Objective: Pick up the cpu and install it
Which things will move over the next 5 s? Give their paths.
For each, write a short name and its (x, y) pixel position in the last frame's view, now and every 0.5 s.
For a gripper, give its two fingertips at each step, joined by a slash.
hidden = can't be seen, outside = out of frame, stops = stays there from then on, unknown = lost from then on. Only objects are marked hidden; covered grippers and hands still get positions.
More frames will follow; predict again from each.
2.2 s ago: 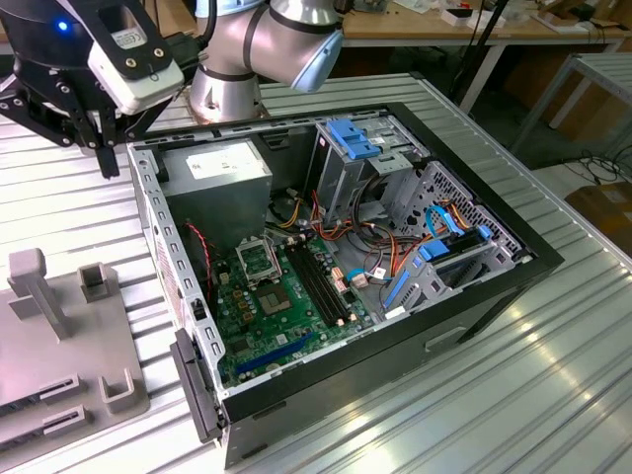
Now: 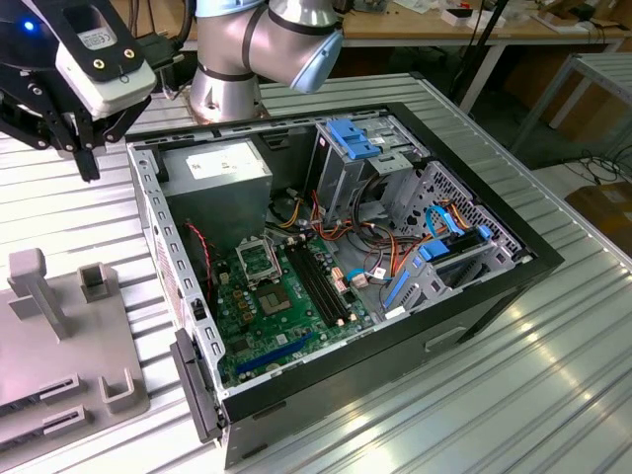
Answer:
gripper: (92, 173)/(91, 173) (95, 172)/(94, 172) (99, 172)/(98, 172) (102, 171)/(102, 171) (106, 170)/(105, 170) (110, 169)/(109, 169) (112, 167)/(111, 167) (108, 152)/(108, 152) (121, 152)/(120, 152) (173, 151)/(172, 151) (236, 146)/(235, 146)

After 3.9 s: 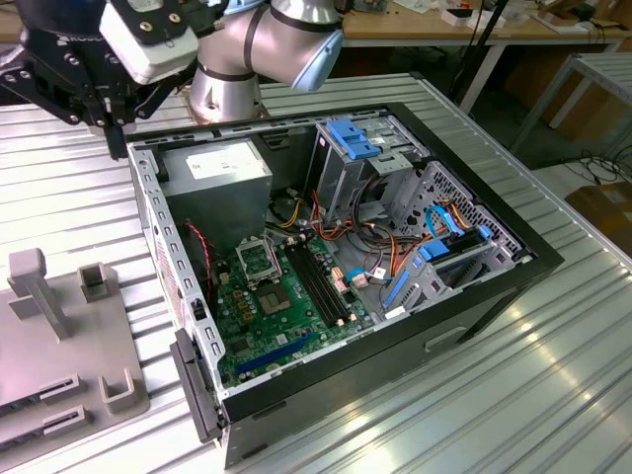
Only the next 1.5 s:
gripper: (115, 152)/(115, 152) (157, 151)/(157, 151) (227, 147)/(226, 147) (252, 144)/(251, 144)

